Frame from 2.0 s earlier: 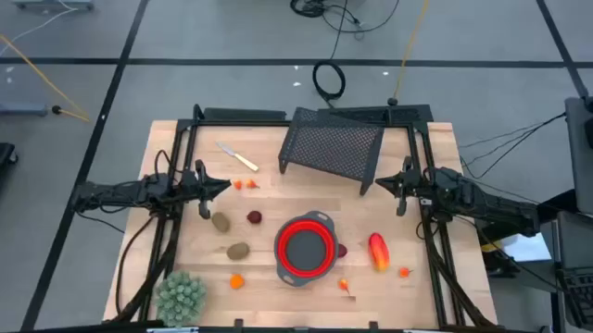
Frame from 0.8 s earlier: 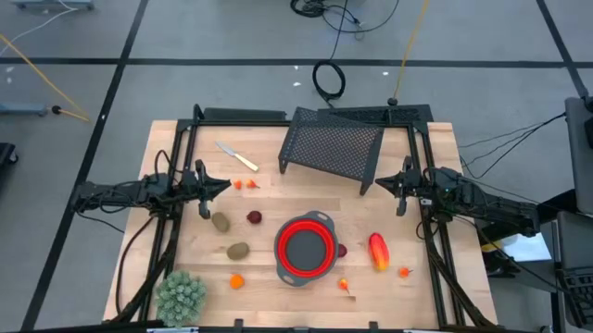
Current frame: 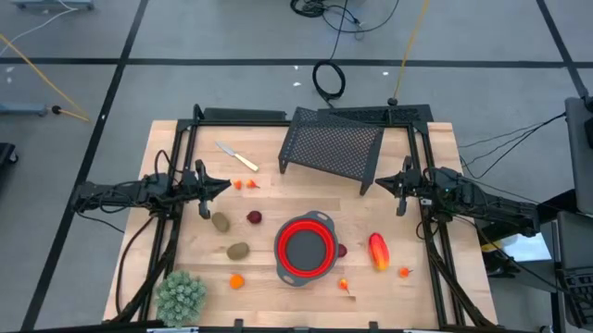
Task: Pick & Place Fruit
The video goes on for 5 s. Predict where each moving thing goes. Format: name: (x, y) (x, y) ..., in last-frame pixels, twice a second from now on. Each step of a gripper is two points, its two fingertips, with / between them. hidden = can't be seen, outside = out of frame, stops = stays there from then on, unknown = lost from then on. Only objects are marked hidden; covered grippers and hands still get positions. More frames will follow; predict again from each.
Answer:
robot's left gripper: (231, 183)/(231, 185) (231, 183)/(231, 185) (231, 183)/(231, 185) (231, 183)/(231, 185) (227, 179)/(227, 180) (252, 179)/(252, 180) (279, 191)/(280, 193) (285, 207)/(286, 208) (287, 209)/(288, 210) (286, 210)/(288, 211) (281, 206)/(291, 215)

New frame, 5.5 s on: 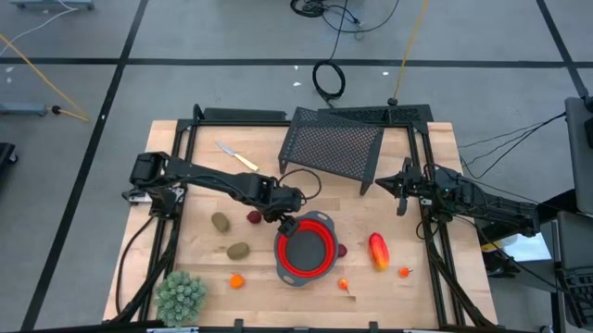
red and gray colander: (306, 248) (306, 248) (306, 248) (303, 248) (295, 244) (291, 234) (293, 239) (283, 250) (297, 228) (315, 203) (315, 203)
robot's left gripper: (277, 217)/(289, 229) (279, 218)/(290, 231) (283, 220)/(291, 232) (287, 225)/(288, 225) (283, 221)/(283, 221) (281, 207)/(281, 207) (296, 204)/(296, 204) (285, 213)/(285, 213) (297, 191)/(297, 191) (301, 179)/(301, 179) (297, 188)/(297, 188)

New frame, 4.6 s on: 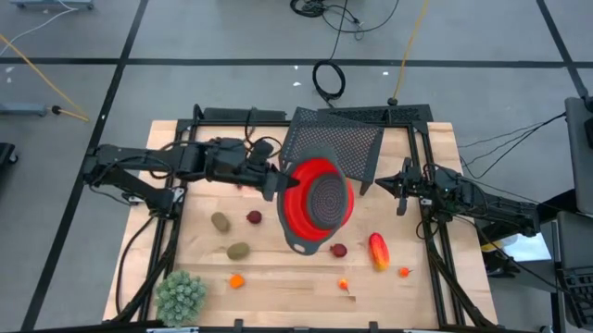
red and gray colander: (316, 200) (315, 203) (316, 177) (317, 140) (312, 127) (312, 131) stops
robot's left gripper: (299, 181)/(299, 181) (296, 187)/(296, 187) (296, 160)/(296, 160) (295, 123)/(295, 123) (289, 120)/(289, 120) (288, 123)/(288, 123) (291, 125)/(291, 125) (291, 125)/(291, 126) (289, 125)/(293, 126) (283, 120)/(293, 122) (277, 111)/(287, 111)

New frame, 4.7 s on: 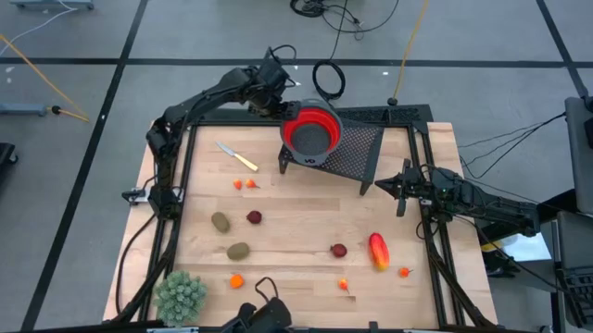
robot's left gripper: (281, 118)/(292, 119) (274, 107)/(284, 108) (244, 134)/(254, 141) (249, 150)/(255, 157) (256, 170)/(256, 170) (271, 186)/(271, 187) (279, 198)/(279, 198) (265, 201)/(265, 201) (248, 202)/(248, 202) (238, 203)/(238, 203) (235, 203)/(235, 204)
robot's right gripper: (375, 183)/(375, 182) (375, 183)/(375, 182) (375, 183)/(375, 182) (375, 183)/(375, 182) (375, 183)/(375, 182) (375, 183)/(375, 183) (375, 181)/(375, 181) (377, 173)/(377, 173) (370, 173)/(370, 173) (362, 187)/(362, 187) (358, 221)/(358, 221)

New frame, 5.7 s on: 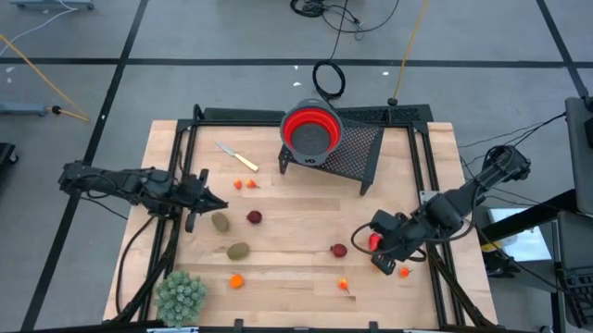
robot's left gripper: (228, 206)/(228, 206) (216, 201)/(216, 202) stops
robot's right gripper: (376, 251)/(376, 251) (387, 255)/(387, 255) (394, 259)/(394, 259) (390, 259)/(397, 256) (384, 253)/(398, 247) (380, 248)/(397, 240) (376, 251)/(393, 242) (375, 251)/(396, 240) (374, 255)/(395, 247) (375, 253)/(396, 245) (368, 253)/(388, 245)

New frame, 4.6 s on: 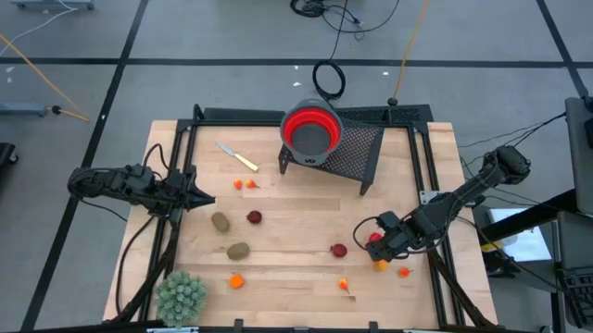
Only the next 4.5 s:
red and yellow mango: (378, 252) (377, 252) (378, 252) (368, 249) (357, 245) (350, 228) (348, 204) (353, 186) (356, 177) (357, 172)
robot's left gripper: (216, 201)/(216, 202) (216, 201)/(216, 202) (216, 200)/(216, 201) (216, 201)/(216, 201) (216, 201)/(216, 201) (216, 200)/(216, 201) (215, 197)/(214, 198) (213, 182)/(213, 183) (228, 185)/(228, 186) (240, 187)/(240, 188)
robot's right gripper: (374, 253)/(396, 245) (367, 255)/(386, 247) (369, 254)/(387, 247) (370, 255)/(384, 251) (354, 256)/(362, 254) (342, 225)/(344, 223) (344, 203)/(345, 196) (346, 191)/(351, 177) (348, 181)/(358, 166) (349, 178)/(359, 163)

